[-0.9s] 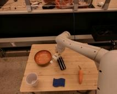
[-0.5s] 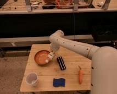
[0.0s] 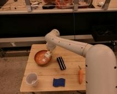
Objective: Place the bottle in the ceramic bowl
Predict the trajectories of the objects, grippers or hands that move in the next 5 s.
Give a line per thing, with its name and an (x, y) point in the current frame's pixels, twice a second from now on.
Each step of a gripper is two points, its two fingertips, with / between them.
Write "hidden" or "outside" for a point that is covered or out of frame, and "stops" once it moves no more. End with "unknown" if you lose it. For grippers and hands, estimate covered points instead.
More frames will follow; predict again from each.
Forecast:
clear plastic bottle with white label: (48, 55) (46, 54) (45, 54) (44, 54) (44, 54) (43, 54) (43, 54) (43, 54) (43, 54) (42, 54) (41, 54)
robot's right gripper: (50, 53)/(49, 52) (48, 52)/(47, 52) (46, 52)/(46, 51) (46, 52)/(45, 51) (46, 52)/(45, 51) (46, 52)/(44, 51) (46, 52)/(44, 51) (46, 53)/(42, 51) (46, 53)/(41, 51) (46, 53)/(41, 51) (48, 54)/(39, 50)

